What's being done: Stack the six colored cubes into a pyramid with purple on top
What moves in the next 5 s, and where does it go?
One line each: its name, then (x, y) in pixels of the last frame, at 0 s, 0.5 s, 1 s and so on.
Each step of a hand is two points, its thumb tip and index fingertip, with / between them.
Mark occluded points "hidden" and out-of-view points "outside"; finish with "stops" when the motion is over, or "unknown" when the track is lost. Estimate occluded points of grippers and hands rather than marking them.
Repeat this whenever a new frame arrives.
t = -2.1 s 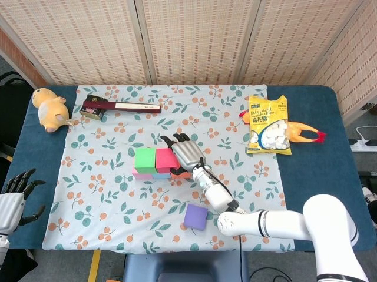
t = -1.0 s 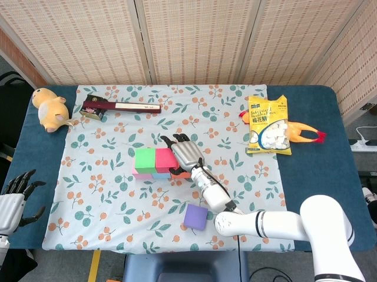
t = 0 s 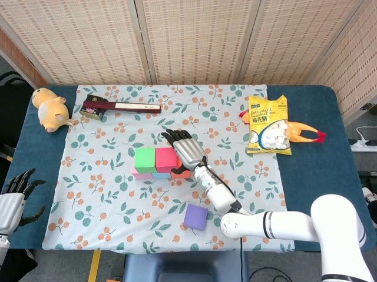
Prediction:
purple cube: (196, 217) (196, 217) (196, 217) (196, 217) (196, 217) (195, 213) (185, 195) (171, 168) (160, 153) (152, 153) (150, 154)
left robot hand: (45, 206)/(45, 182) (49, 203)/(49, 179) (53, 201)/(54, 177) (49, 202)/(49, 177) (47, 202)/(47, 177) (47, 202)/(47, 177) (47, 201)/(47, 176) (46, 203)/(46, 178) (44, 204)/(44, 179) (42, 206)/(42, 181) (41, 206)/(41, 182)
right robot hand: (171, 170)/(161, 133) (198, 182)/(181, 145) (218, 214)/(191, 183) (215, 220)/(182, 201) (210, 222)/(176, 209) (208, 215)/(182, 203) (198, 199)/(176, 184) (183, 174)/(164, 154) (170, 160)/(153, 139) (161, 159)/(142, 135) (159, 160)/(134, 130)

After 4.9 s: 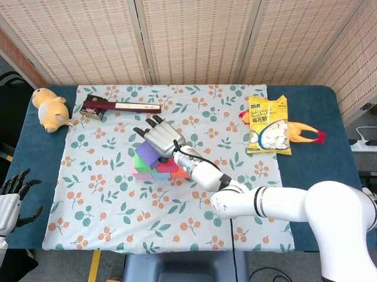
purple cube: (150, 154) (151, 153) (152, 153) (151, 155) (150, 151) (155, 148) (155, 150) (153, 152) stops
right robot hand: (159, 160)/(134, 129) (161, 161)/(133, 131) (166, 160)/(136, 135) (163, 161)/(140, 142) (161, 158)/(139, 137) (164, 156)/(146, 133) (163, 160)/(147, 135) (161, 162)/(146, 137) (161, 163)/(146, 137) (161, 164)/(145, 136) (159, 165)/(141, 131)

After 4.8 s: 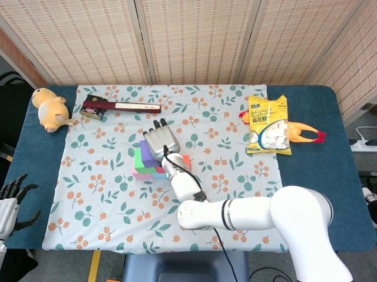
right robot hand: (160, 164)/(144, 134) (159, 165)/(139, 129) (164, 163)/(140, 131) (163, 163)/(143, 138) (162, 162)/(143, 136) (163, 162)/(146, 136) (162, 163)/(146, 136) (161, 163)/(144, 136) (161, 164)/(142, 133) (161, 164)/(140, 128) (172, 157)/(152, 116)

